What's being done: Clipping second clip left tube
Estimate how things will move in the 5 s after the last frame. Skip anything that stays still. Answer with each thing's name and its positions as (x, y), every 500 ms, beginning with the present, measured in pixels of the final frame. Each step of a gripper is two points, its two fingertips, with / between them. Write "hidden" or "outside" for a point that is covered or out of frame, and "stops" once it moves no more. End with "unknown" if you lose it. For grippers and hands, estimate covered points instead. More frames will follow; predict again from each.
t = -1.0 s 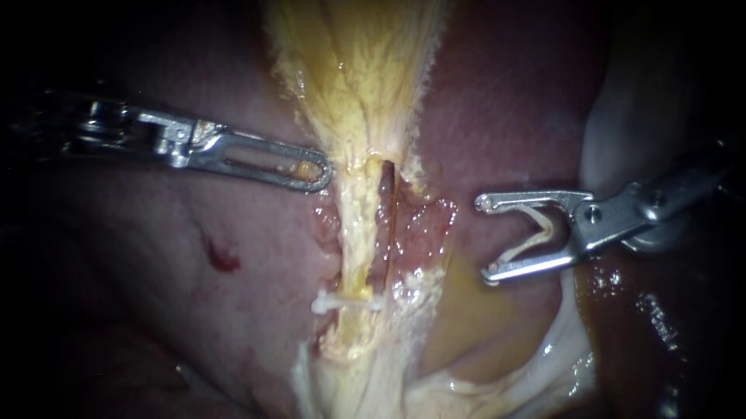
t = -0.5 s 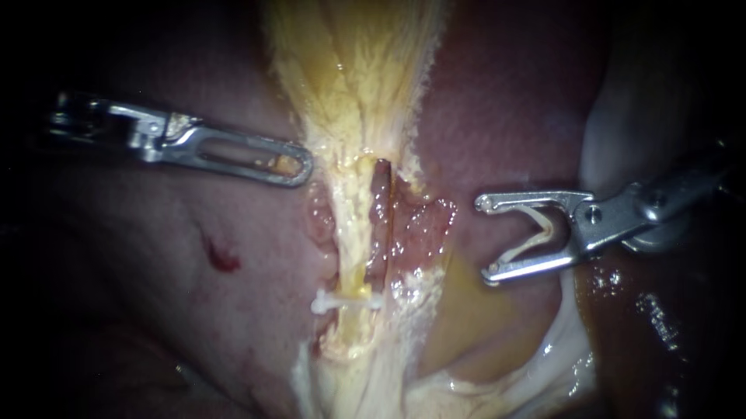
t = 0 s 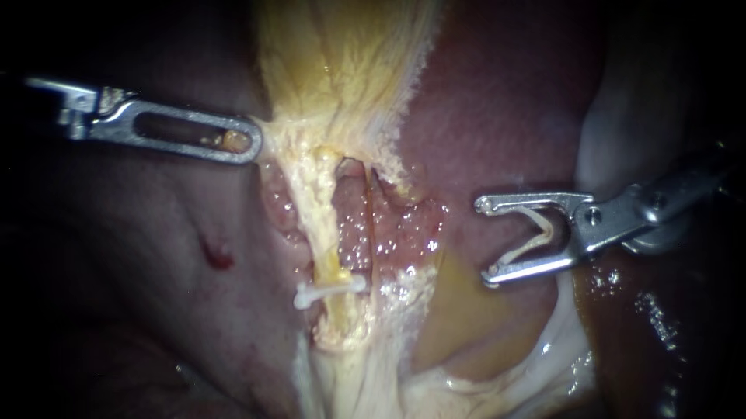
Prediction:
white surgical clip: (522, 236) (481, 254) (432, 270) (414, 266) (394, 266) (371, 278) (347, 291) (338, 306) (331, 322) (326, 332) (327, 331)
white surgical clip: (330, 290) (333, 294) (336, 298) (336, 299) (336, 300) (332, 301) (328, 303) (326, 312) (323, 322) (321, 329) (322, 329)
left gripper: (261, 141)/(258, 139) (268, 151)/(264, 147) (274, 158)/(271, 154) (275, 159)/(271, 156) (276, 161)/(272, 157) (280, 160)/(276, 157) (284, 160)/(280, 156) stops
right gripper: (476, 205)/(484, 279) (435, 222)/(441, 297) (388, 239)/(391, 311) (372, 238)/(373, 304) (355, 240)/(355, 302) (337, 252)/(333, 317) (318, 264)/(311, 332) (302, 280)/(301, 350) (285, 298)/(295, 368) (274, 309)/(290, 380) (276, 318)/(288, 365)

